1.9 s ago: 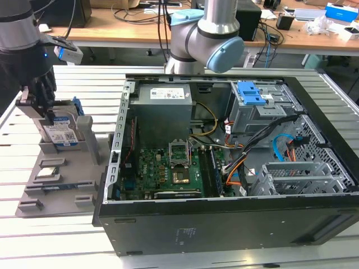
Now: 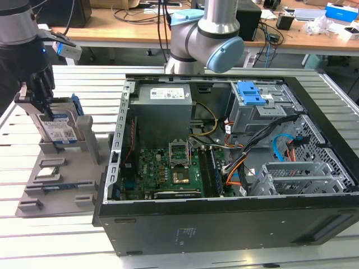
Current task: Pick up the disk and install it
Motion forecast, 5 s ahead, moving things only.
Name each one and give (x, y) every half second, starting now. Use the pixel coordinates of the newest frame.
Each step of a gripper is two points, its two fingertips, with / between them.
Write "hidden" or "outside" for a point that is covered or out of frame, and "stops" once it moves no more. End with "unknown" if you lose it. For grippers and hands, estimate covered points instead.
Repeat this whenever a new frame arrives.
hard disk in blue caddy: (59, 122) (58, 119) (56, 115) (54, 112) (53, 108) (51, 104) (50, 101) (49, 98) (48, 95) stops
black two-finger gripper: (46, 120)/(49, 112) (44, 117)/(48, 109) (43, 114)/(46, 105) (41, 109)/(45, 101) (40, 105)/(43, 97) (38, 101)/(42, 94) (37, 98)/(41, 90) (36, 95)/(39, 87) (34, 92)/(38, 84) stops

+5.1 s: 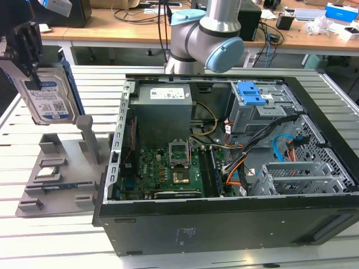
hard disk in blue caddy: (47, 94) (46, 93) (46, 92) (45, 90) (44, 88) (43, 82) (41, 78) (40, 75) (38, 71) (36, 66) (34, 61)
black two-finger gripper: (33, 90)/(37, 82) (33, 88)/(37, 81) (32, 87)/(36, 80) (32, 86)/(36, 78) (31, 83)/(35, 76) (29, 77)/(33, 70) (27, 73)/(31, 66) (25, 69)/(29, 62) (23, 65)/(28, 59) (21, 61)/(25, 54) (19, 56)/(23, 49)

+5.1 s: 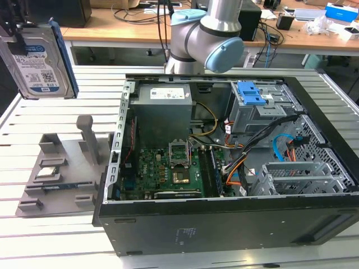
hard disk in blue caddy: (34, 61) (31, 54) (29, 49) (27, 46) (34, 46) (42, 46) (52, 47) (68, 47) (79, 47) (92, 47) (106, 47)
black two-finger gripper: (19, 55)/(23, 48) (15, 47)/(20, 41) (13, 41)/(18, 35) (11, 39)/(17, 32) (19, 38)/(24, 32) (28, 38)/(33, 32) (39, 39)/(44, 33) (56, 39)/(60, 33) (68, 39)/(72, 33) (81, 39)/(85, 33) (96, 40)/(99, 34)

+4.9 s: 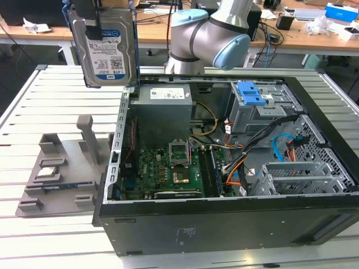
hard disk in blue caddy: (104, 47) (115, 47) (126, 47) (139, 48) (154, 48) (169, 48) (181, 48) (193, 48) (205, 48) (220, 48) (235, 49)
black two-finger gripper: (94, 40)/(97, 34) (105, 40)/(108, 34) (118, 40)/(120, 34) (131, 40)/(133, 34) (146, 41)/(147, 34) (162, 41)/(162, 35) (175, 41)/(175, 35) (187, 41)/(186, 35) (200, 42)/(199, 35) (216, 42)/(215, 36) (232, 42)/(230, 36)

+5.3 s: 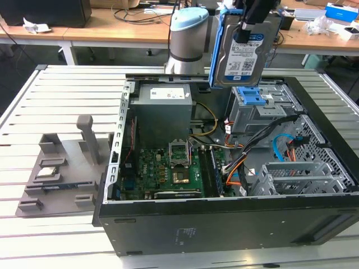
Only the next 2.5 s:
hard disk in blue caddy: (243, 49) (254, 49) (264, 49) (274, 49) (284, 49) (293, 49)
black two-finger gripper: (241, 43)/(239, 36) (252, 43)/(249, 37) (263, 43)/(260, 37) (273, 44)/(270, 38) (283, 44)/(279, 38) (294, 45)/(290, 39)

